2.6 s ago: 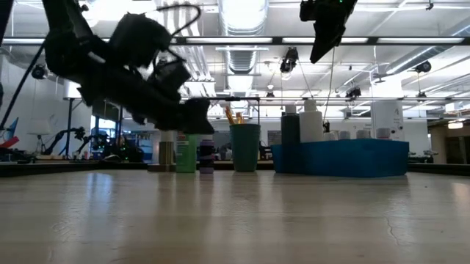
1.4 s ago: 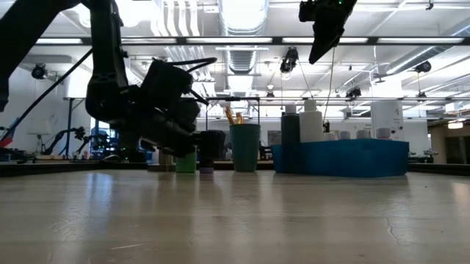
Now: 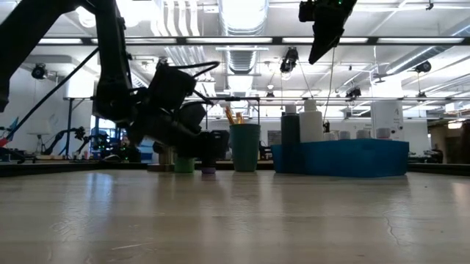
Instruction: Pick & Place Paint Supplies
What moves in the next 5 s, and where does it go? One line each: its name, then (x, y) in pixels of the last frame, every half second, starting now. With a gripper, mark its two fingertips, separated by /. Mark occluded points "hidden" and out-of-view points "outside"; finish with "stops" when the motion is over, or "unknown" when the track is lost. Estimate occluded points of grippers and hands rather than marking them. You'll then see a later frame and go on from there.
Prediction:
small purple paint bottle: (209, 154) (227, 128) (245, 103) (257, 84) (264, 72) (265, 70) (264, 72) (263, 74) (262, 75) stops
robot's left gripper: (209, 155)/(216, 156) (241, 143)/(246, 139) (253, 109)/(256, 105) (264, 90)/(266, 86) (270, 77)/(273, 73) (272, 73)/(274, 69) (268, 81)/(270, 78) stops
robot's right gripper: (310, 62)/(310, 64) (303, 51)/(302, 56) (286, 57)/(283, 64) (274, 46)/(269, 57) (272, 45)/(268, 57) (268, 43)/(264, 54) (264, 57)/(261, 65) (271, 57)/(267, 66) (272, 60)/(269, 67) (267, 57)/(264, 66) (265, 57)/(263, 65)

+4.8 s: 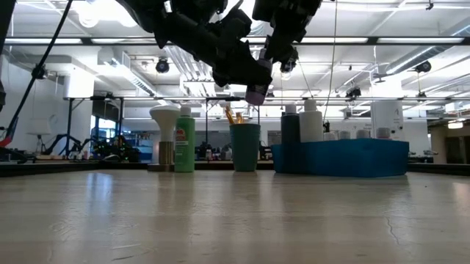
small purple paint bottle: (261, 78) (261, 78) (261, 78) (261, 78) (261, 78) (268, 80) (305, 79) (338, 101) (341, 124) (339, 134) (338, 142)
robot's left gripper: (266, 83)/(269, 79) (267, 83)/(269, 79) (267, 83)/(269, 79) (267, 83)/(269, 79) (266, 84)/(269, 80) (266, 84)/(270, 78) (243, 96)/(252, 92) (246, 94)/(254, 89) (240, 84)/(250, 79) stops
robot's right gripper: (266, 58)/(264, 65) (264, 55)/(261, 65) (262, 56)/(260, 63) (264, 55)/(261, 65) (263, 57)/(261, 63) (268, 59)/(266, 66) (303, 62)/(302, 67) (336, 81)/(337, 83) (339, 110)/(339, 111) (337, 119)/(337, 120) (333, 131)/(333, 132)

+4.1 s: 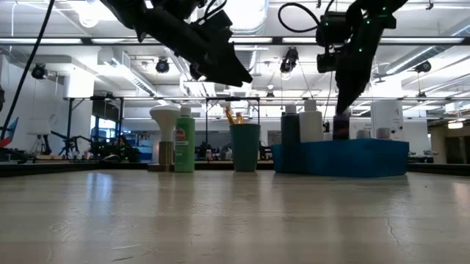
small purple paint bottle: (341, 128) (339, 136) (337, 143) (336, 149) (335, 152) stops
robot's left gripper: (240, 84)/(249, 80) (240, 84)/(249, 79) (238, 87)/(248, 82) (238, 86)/(248, 82) (238, 87)/(248, 82) (238, 87)/(248, 82) (238, 87)/(248, 82) (238, 87)/(248, 82) (206, 80)/(220, 83) (162, 106)/(183, 106) (160, 131)/(181, 133)
robot's right gripper: (338, 113)/(338, 114) (337, 122)/(337, 123) (334, 131)/(334, 133) (333, 135)/(333, 136) (332, 137)/(332, 139) (332, 137)/(332, 139) (332, 135)/(332, 138) (332, 129)/(331, 131) (327, 90)/(328, 92) (318, 59)/(320, 62) (311, 74)/(313, 77)

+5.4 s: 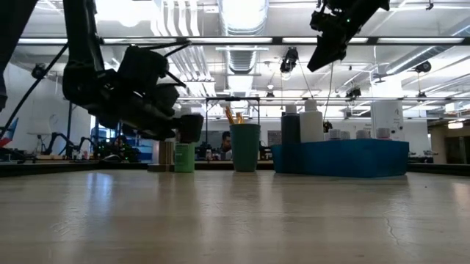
large green paint bottle: (185, 140) (186, 140) (199, 140) (213, 139) (226, 139) (251, 107) (275, 76) (276, 77) (272, 83) stops
robot's left gripper: (174, 134)/(196, 136) (172, 138)/(193, 140) (175, 142)/(195, 143) (187, 144)/(197, 144) (227, 143)/(232, 136) (261, 109)/(264, 104) (276, 79)/(280, 73) (275, 84)/(279, 79) (272, 88)/(276, 83) stops
robot's right gripper: (307, 68)/(310, 71) (308, 68)/(310, 71) (307, 68)/(310, 71) (308, 68)/(310, 71) (302, 47)/(301, 52) (305, 30)/(301, 40) (303, 28)/(297, 42) (291, 40)/(285, 54) (284, 52)/(280, 62) (282, 52)/(279, 58) (281, 51)/(279, 58)

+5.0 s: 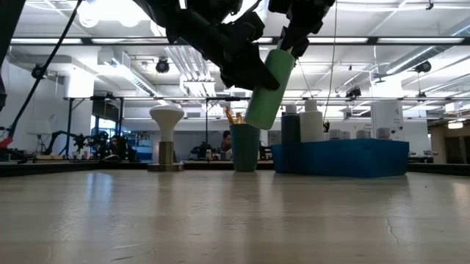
large green paint bottle: (271, 84) (271, 85) (283, 88) (318, 83) (350, 90) (351, 107) (346, 117) (342, 128) (342, 134) stops
robot's left gripper: (272, 89)/(276, 83) (270, 90)/(275, 84) (268, 89)/(277, 80) (248, 99)/(258, 97) (244, 106)/(257, 106) (244, 105)/(257, 106) (229, 89)/(241, 85) (210, 75)/(221, 68) stops
robot's right gripper: (281, 51)/(279, 58) (285, 55)/(283, 61) (296, 56)/(293, 62) (328, 54)/(327, 59) (354, 58)/(353, 62) (353, 75)/(353, 78) (348, 84)/(348, 88) (341, 94)/(341, 98) (341, 103)/(341, 106) stops

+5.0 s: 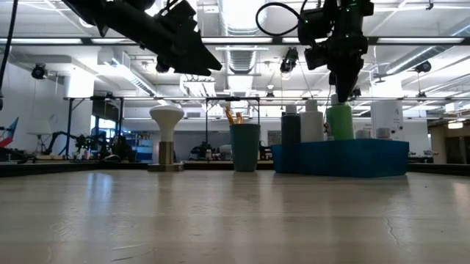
robot's left gripper: (209, 74)/(220, 67) (209, 74)/(220, 67) (209, 73)/(219, 68) (211, 67)/(222, 61) (210, 69)/(221, 64) (210, 70)/(221, 64) (210, 70)/(221, 64) (210, 70)/(220, 65) (210, 71)/(220, 66) (210, 71)/(220, 66) (203, 72)/(214, 59)
robot's right gripper: (341, 102)/(340, 106) (343, 102)/(342, 106) (334, 80)/(334, 87) (342, 32)/(341, 40) outside outside (326, 5)/(325, 7) (374, 25)/(370, 28) (366, 57)/(361, 60) (364, 65)/(357, 70) (365, 65)/(357, 71)

